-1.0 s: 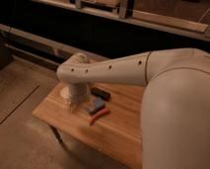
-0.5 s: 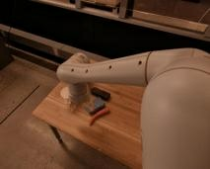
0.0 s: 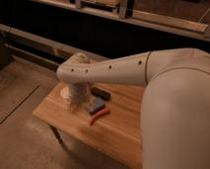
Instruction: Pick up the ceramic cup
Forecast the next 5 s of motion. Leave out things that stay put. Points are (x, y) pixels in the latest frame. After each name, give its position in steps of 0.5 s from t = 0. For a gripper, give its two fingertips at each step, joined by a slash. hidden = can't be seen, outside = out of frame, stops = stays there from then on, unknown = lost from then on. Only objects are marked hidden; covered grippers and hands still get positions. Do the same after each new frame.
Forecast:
white ceramic cup: (69, 97) (69, 97) (69, 97) (69, 97) (69, 97) (69, 97) (69, 97) (69, 97) (69, 97) (74, 94) (78, 96)
robot's right gripper: (73, 111)/(93, 108) (73, 111)/(93, 108) (73, 111)/(93, 108) (73, 110)/(94, 108) (79, 102)/(97, 104) (78, 91)/(97, 94) (76, 89)/(96, 92) (72, 89)/(91, 92) (72, 91)/(90, 94) (78, 96)/(86, 98) (85, 97)/(86, 97)

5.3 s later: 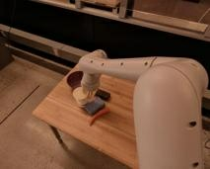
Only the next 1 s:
white ceramic cup: (81, 97) (79, 94) (78, 91)
robot's right gripper: (88, 97)/(89, 97) (88, 95)/(90, 96) (85, 91)/(86, 91)

